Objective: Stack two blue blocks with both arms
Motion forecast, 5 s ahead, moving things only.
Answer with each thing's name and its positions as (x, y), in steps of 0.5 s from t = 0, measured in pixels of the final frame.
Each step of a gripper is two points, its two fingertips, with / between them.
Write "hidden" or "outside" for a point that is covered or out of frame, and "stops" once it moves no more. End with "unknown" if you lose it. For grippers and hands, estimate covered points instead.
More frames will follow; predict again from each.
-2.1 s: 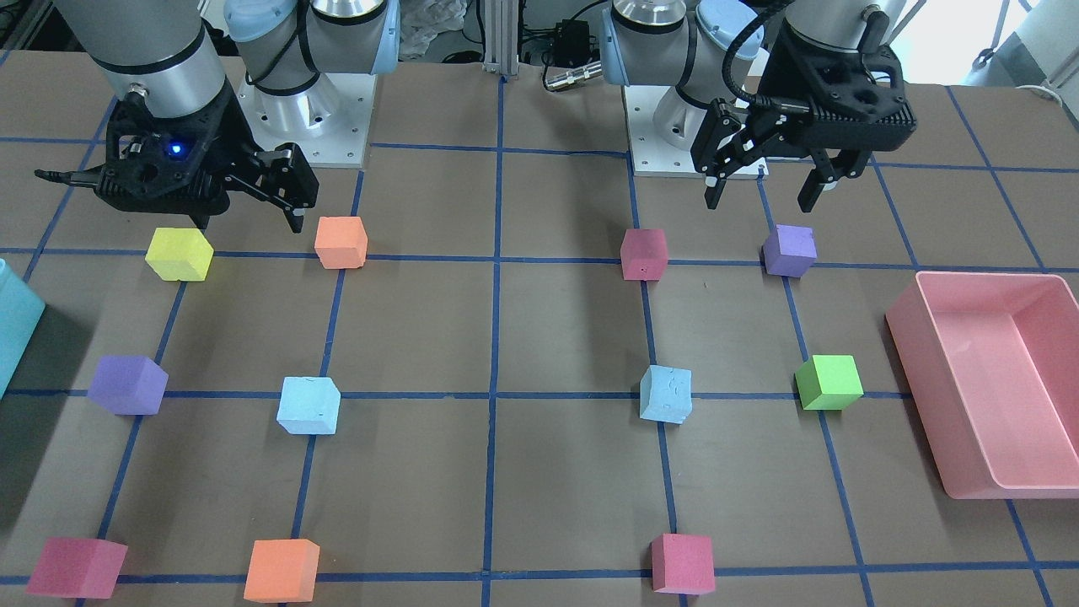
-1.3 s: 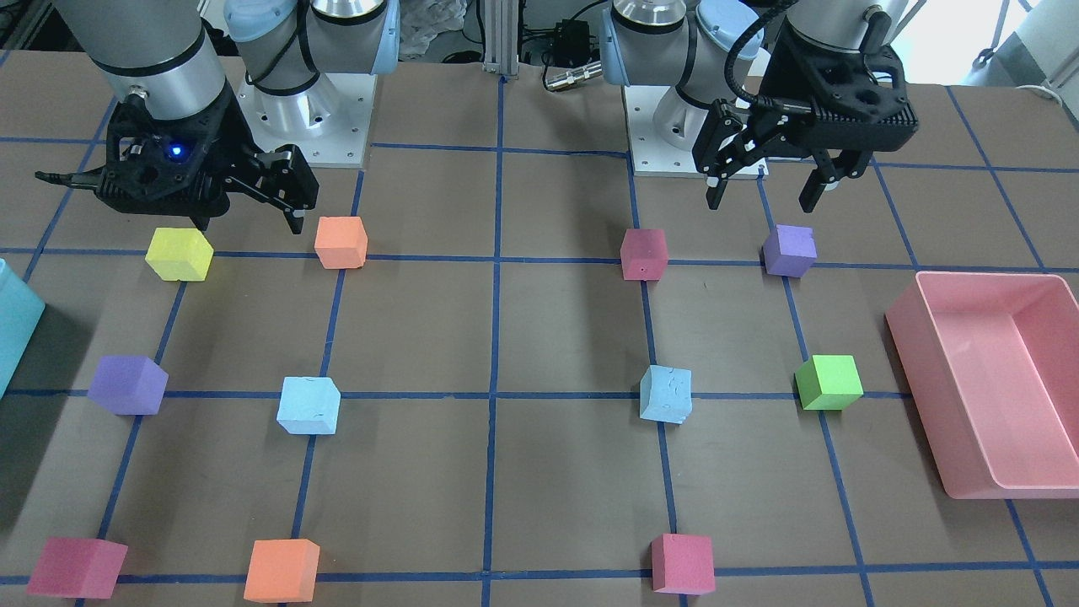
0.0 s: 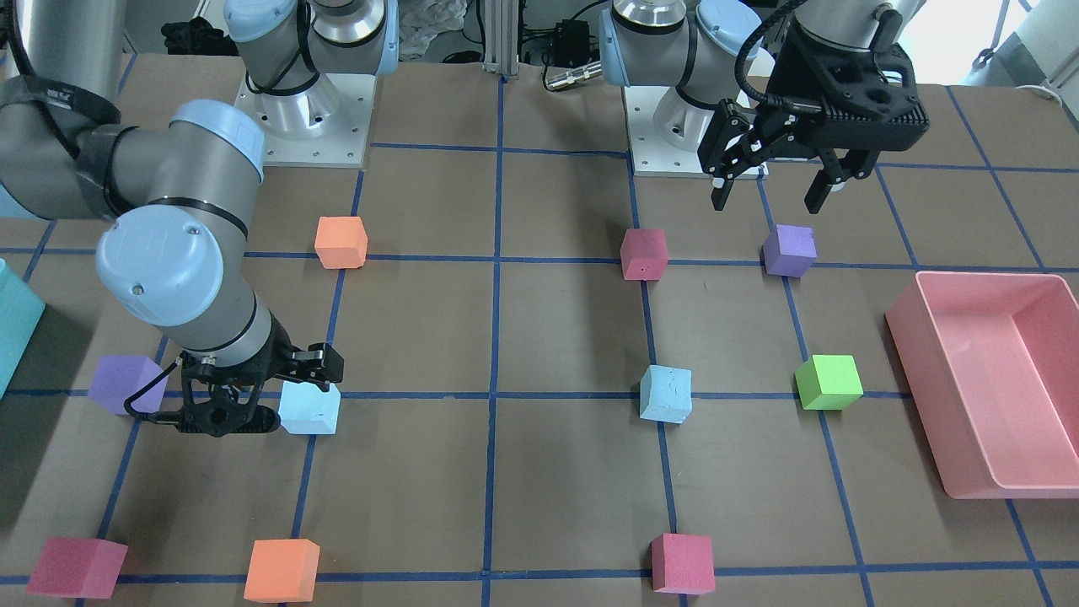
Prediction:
light blue block: (308, 405) (308, 405) (308, 405) (310, 410) (314, 421) (318, 432) (381, 454) (450, 471) (474, 468) (483, 466) (483, 464)
robot's left gripper: (805, 210)/(719, 207) (803, 210)/(718, 207) (804, 210)/(718, 208) (804, 210)/(718, 208) (804, 210)/(719, 207) (805, 210)/(720, 208) (789, 246)/(708, 244) (750, 322)/(680, 322) (727, 354)/(662, 354) (713, 388)/(650, 387) (699, 396)/(639, 394)
robot's right gripper: (325, 384)/(252, 384) (340, 395)/(273, 396) (344, 393)/(279, 392) (344, 402)/(280, 403) (334, 408)/(293, 408) (331, 423)/(290, 422) (393, 453)/(351, 450) (485, 468)/(444, 463) (505, 466)/(465, 461) (505, 464)/(465, 459) (516, 463)/(451, 454)

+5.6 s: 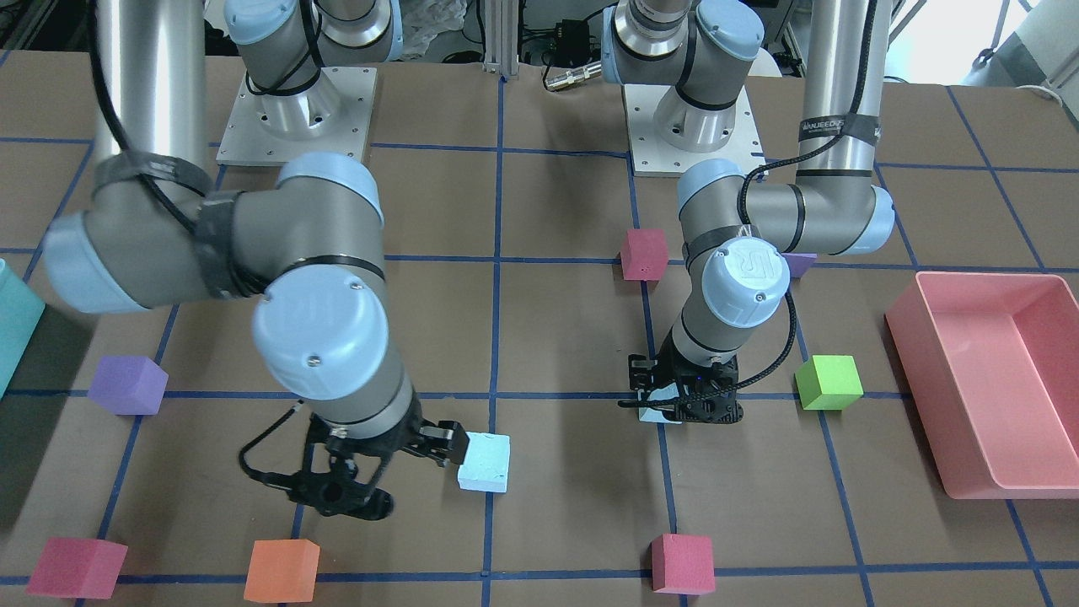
light blue block: (666, 393) (608, 409) (550, 424) (501, 439) (487, 449) stops
robot's left gripper: (687, 396)/(643, 394) (671, 417)/(635, 417) (579, 427)/(540, 428) (518, 439)/(482, 440) (508, 448)/(471, 449) (506, 452)/(470, 453) (521, 447)/(451, 448) (607, 412)/(530, 405) (772, 283)/(689, 266) (788, 200)/(702, 186) (819, 204)/(730, 200)
robot's right gripper: (444, 456)/(370, 440) (333, 382)/(251, 366) (304, 328)/(220, 314) (304, 276)/(219, 263) (305, 236)/(219, 233) (307, 220)/(222, 220) stops

